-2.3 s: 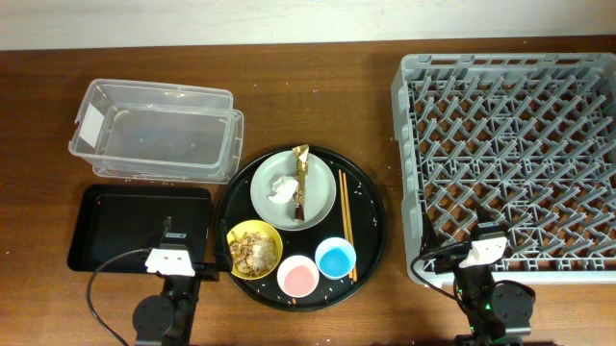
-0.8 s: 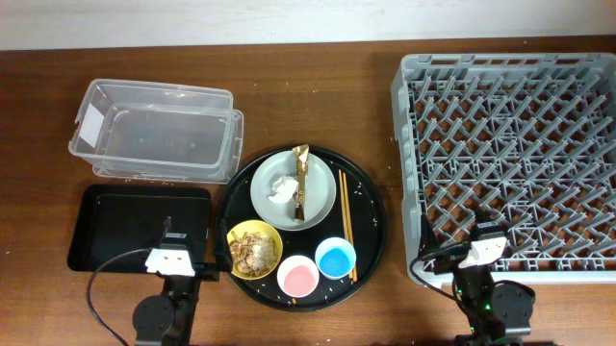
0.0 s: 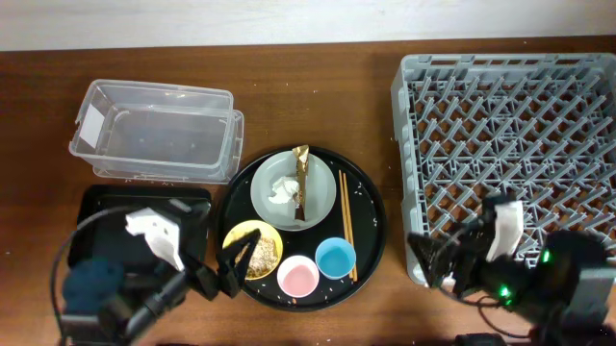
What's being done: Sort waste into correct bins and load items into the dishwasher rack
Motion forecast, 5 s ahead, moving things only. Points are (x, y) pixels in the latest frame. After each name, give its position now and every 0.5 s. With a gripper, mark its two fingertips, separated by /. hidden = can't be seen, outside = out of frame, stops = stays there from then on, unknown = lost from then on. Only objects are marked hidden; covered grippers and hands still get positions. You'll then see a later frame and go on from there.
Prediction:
pink cup: (297, 276) (297, 276) (304, 274) (305, 250) (322, 228) (324, 245) (321, 241) (458, 205) (479, 213) (465, 217) (465, 217)
blue cup: (335, 258) (335, 258) (343, 252) (347, 231) (346, 237) (338, 267) stops
robot's left gripper: (210, 207)/(257, 232) (248, 236)/(291, 253) (277, 259)/(299, 263) (277, 248)/(277, 248) (307, 217)/(307, 217) (314, 225)/(314, 225) (312, 223)/(312, 223) (307, 194)/(317, 227) (290, 197)/(314, 217) (290, 206)/(320, 225) (347, 251)/(374, 280)
robot's right gripper: (411, 238)/(450, 228) (406, 228)/(443, 227) (406, 239)/(443, 238) (406, 239)/(443, 238) (386, 252)/(404, 225) (378, 271)/(375, 226) (323, 265)/(325, 238) (445, 216)/(470, 219) (469, 213)/(488, 230) (458, 191)/(494, 208) (443, 203)/(481, 217)

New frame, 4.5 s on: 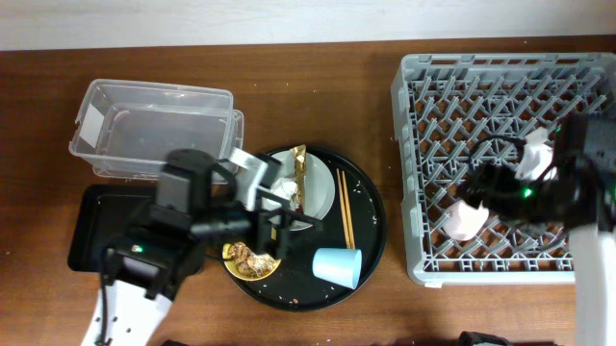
blue cup: (338, 267) (338, 267) (335, 267) (328, 261) (342, 257) (327, 236) (313, 215) (339, 191) (437, 175) (541, 210) (522, 220)
robot's left gripper: (290, 206)/(320, 225) (347, 251)/(374, 280) (350, 252)/(363, 266) (339, 253)/(339, 253) (328, 240)/(328, 240) (306, 210)/(306, 210) (284, 184)/(284, 184) (285, 179)/(285, 179) (276, 178)/(290, 185) (268, 181)/(289, 186) (264, 187)/(295, 197)
robot's right gripper: (458, 191)/(494, 208) (443, 203)/(481, 217) (444, 206)/(483, 220) (444, 208)/(484, 221) (445, 207)/(486, 221) (434, 214)/(473, 219) (354, 234)/(364, 196) (319, 227)/(323, 205) (470, 193)/(494, 201) (531, 204)/(545, 226) (515, 178)/(538, 213)

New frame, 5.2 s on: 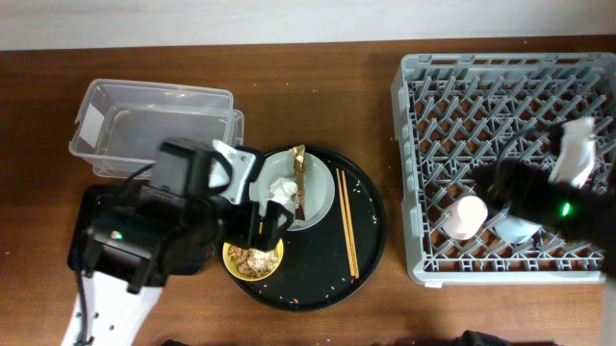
yellow bowl: (252, 250) (252, 250) (252, 250) (252, 247) (190, 221) (184, 206) (185, 205) (214, 212) (235, 228) (253, 246) (267, 260)
food scraps: (253, 254) (253, 254) hidden (253, 251) (182, 223) (185, 234) (181, 229) stops
robot's left gripper: (244, 205)/(290, 218) (255, 231)/(287, 235) (276, 266)/(285, 267) (282, 251)/(282, 251) (203, 210)/(203, 210) (183, 197)/(183, 197) (185, 199)/(185, 199) (216, 208)/(216, 208) (276, 255)/(276, 255) (288, 266)/(288, 266) (284, 265)/(298, 268)
robot's right gripper: (474, 173)/(511, 185) (446, 206)/(492, 210) (437, 202)/(482, 208) stops

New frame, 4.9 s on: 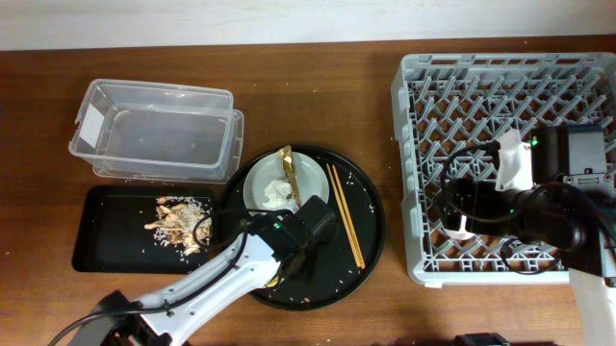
crumpled white tissue: (276, 193) hidden (276, 193) hidden hidden (181, 128) (185, 130) (185, 130) (185, 130) (185, 130) hidden
gold wrapper: (292, 182) (292, 182) (292, 182) (290, 187) (290, 187) (290, 187) (293, 185) (279, 182) (266, 179) (196, 158) (160, 149)
robot's left gripper: (290, 265)/(290, 265) (291, 199)/(329, 206) (263, 185)/(288, 185) (276, 199)/(276, 199) (186, 118)/(196, 115) (244, 149)/(280, 147) (301, 196)/(302, 196) (273, 184)/(308, 182) (281, 197)/(281, 197) (167, 130)/(190, 117) (206, 153)/(240, 157)

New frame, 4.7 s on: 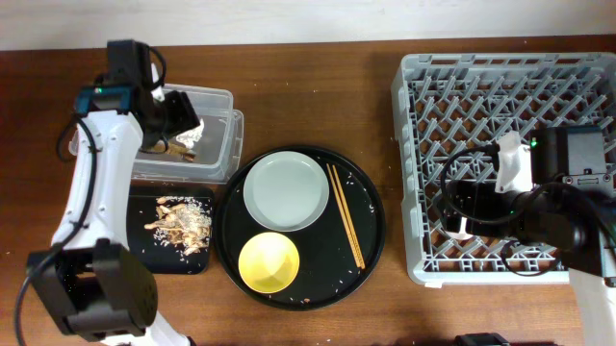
yellow bowl: (269, 262) (269, 262) (269, 262) (269, 262) (269, 262) (269, 262) (269, 262) (270, 262) (275, 260) (364, 181) (509, 106)
robot's left gripper: (165, 133)/(194, 120) (200, 172)/(260, 188) (194, 169)/(256, 186) (145, 208)/(207, 212) (172, 218)/(224, 221) (178, 218)/(228, 221) stops
robot's right gripper: (435, 204)/(483, 212) (433, 205)/(485, 213) (433, 205)/(485, 213) (433, 206)/(485, 213) (433, 205)/(485, 213) (433, 205)/(485, 213) (430, 191)/(479, 198) (314, 260)/(345, 251) (296, 258)/(307, 257) (389, 184)/(389, 184) (536, 118)/(536, 118)

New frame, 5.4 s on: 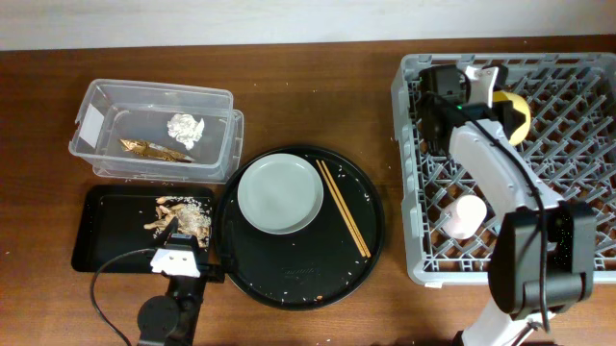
yellow bowl: (510, 117) (476, 130) hidden (455, 151) stops
grey plate: (280, 193) (280, 193) (280, 193) (280, 193) (282, 197) (338, 187) (521, 75) (518, 103) (515, 131) (514, 136) (514, 136)
robot's right gripper: (521, 119)/(521, 119) (476, 134)/(505, 122) (421, 139)/(458, 126) (313, 208)/(339, 209) (314, 218)/(318, 219) (349, 190)/(349, 190) (589, 123)/(589, 123) (544, 126)/(547, 126) (431, 130)/(465, 124) (343, 220)/(355, 218) (342, 220)/(352, 217)

